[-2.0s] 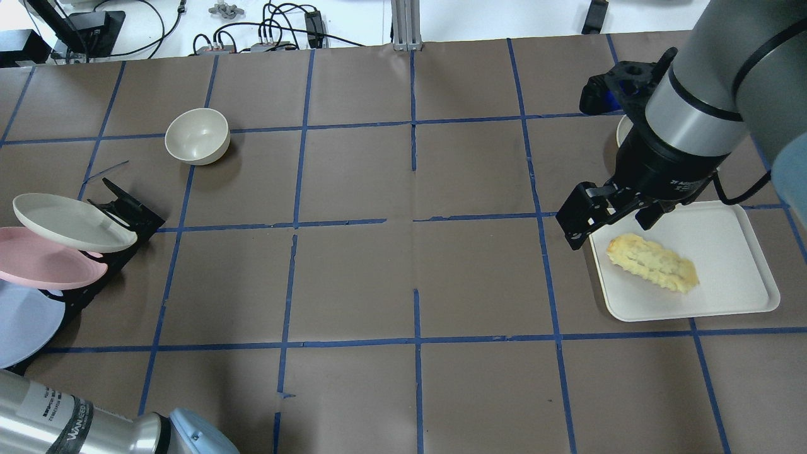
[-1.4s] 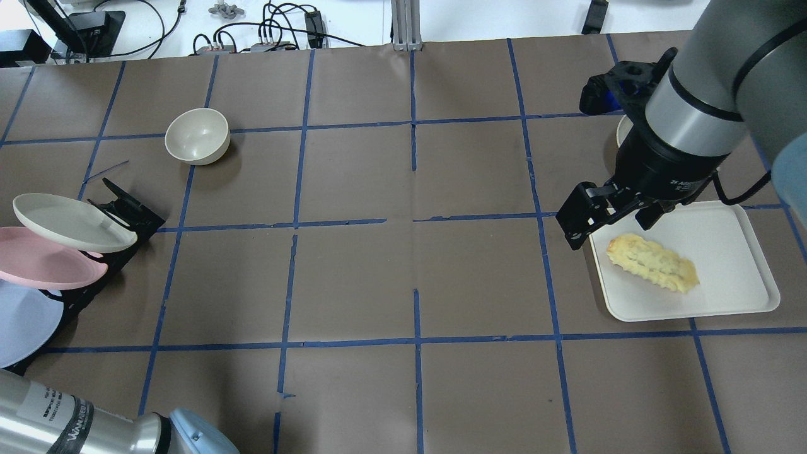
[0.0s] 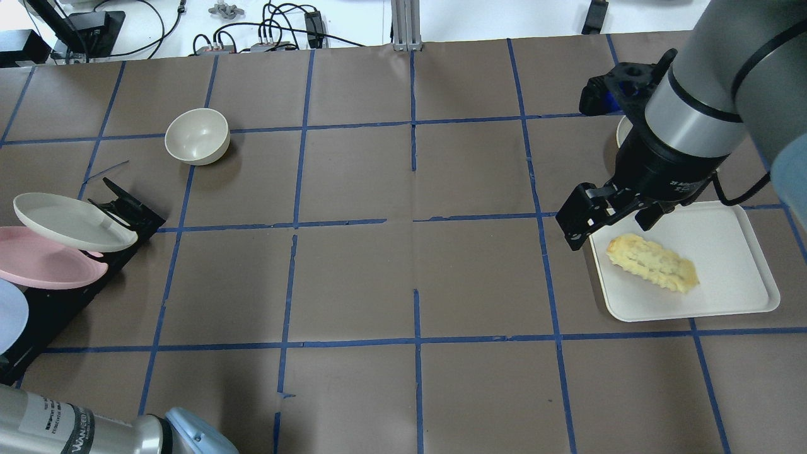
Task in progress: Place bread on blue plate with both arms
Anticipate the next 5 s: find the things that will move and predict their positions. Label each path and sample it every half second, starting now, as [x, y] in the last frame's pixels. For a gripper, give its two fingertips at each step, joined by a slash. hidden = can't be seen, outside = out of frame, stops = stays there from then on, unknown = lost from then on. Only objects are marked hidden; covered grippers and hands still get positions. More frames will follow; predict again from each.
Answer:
blue plate: [0, 317] [8, 313] [24, 307] [132, 264] [244, 236] [307, 233] [362, 228] [392, 217] [409, 206] [417, 206] [419, 207]
robot's left gripper: outside outside outside [104, 240]/[108, 239] [222, 221]/[226, 219] [298, 217]/[303, 216] [336, 219]/[340, 217] [355, 208]/[359, 206] [368, 200]/[373, 198] [356, 198]/[381, 187] [311, 188]/[352, 173]
robot's right gripper: [571, 243]/[636, 226] [571, 243]/[636, 226] [571, 243]/[636, 225] [574, 239]/[637, 219] [628, 236]/[680, 211] [651, 237]/[683, 200] [641, 248]/[662, 205] [642, 251]/[657, 210] [640, 253]/[655, 214] [630, 272]/[647, 234] [632, 276]/[649, 239]

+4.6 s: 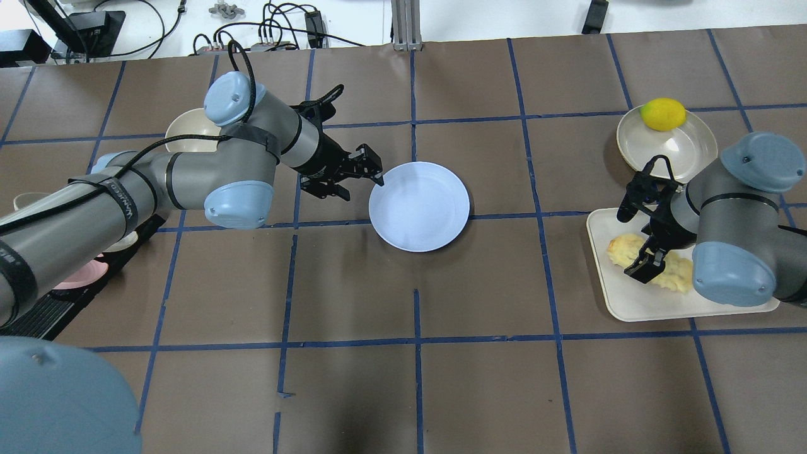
long yellow bread: [652, 262] [651, 263] [653, 261] [638, 255] [584, 240] [518, 221] [478, 213] [437, 205] [423, 199] stops
robot's left gripper: [348, 195]/[379, 181] [292, 188]/[336, 175] [220, 178]/[277, 174] [197, 151]/[264, 151] [191, 148]/[258, 149] [190, 149]/[258, 149] [187, 147]/[256, 146] [186, 143]/[255, 143] [187, 142]/[255, 142] [180, 140]/[248, 139] [178, 140]/[247, 138]
robot's right gripper: [629, 273]/[646, 235] [631, 278]/[649, 241] [633, 268]/[646, 246] [637, 250]/[641, 245] [573, 230]/[577, 227] [486, 204]/[491, 201] [435, 199]/[439, 196] [412, 190]/[416, 187] [404, 194]/[423, 181] [399, 186]/[434, 160] [440, 174]/[477, 148]

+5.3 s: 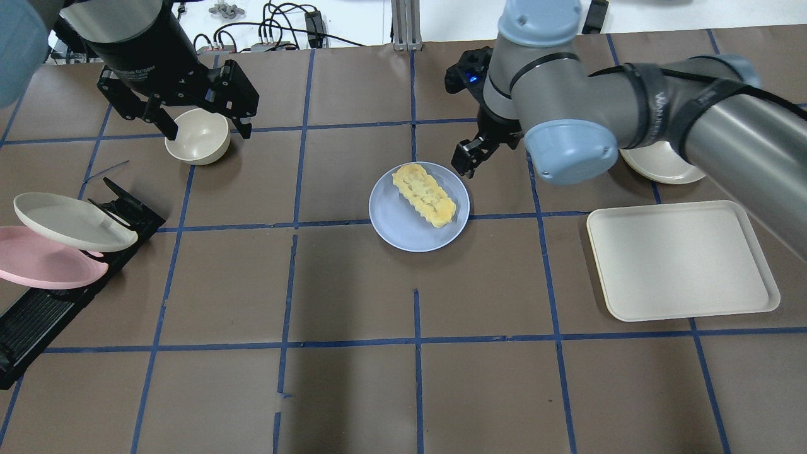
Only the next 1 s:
robot's right gripper: [476, 173]/[518, 147] [552, 176]/[602, 154] [625, 185]/[677, 163]

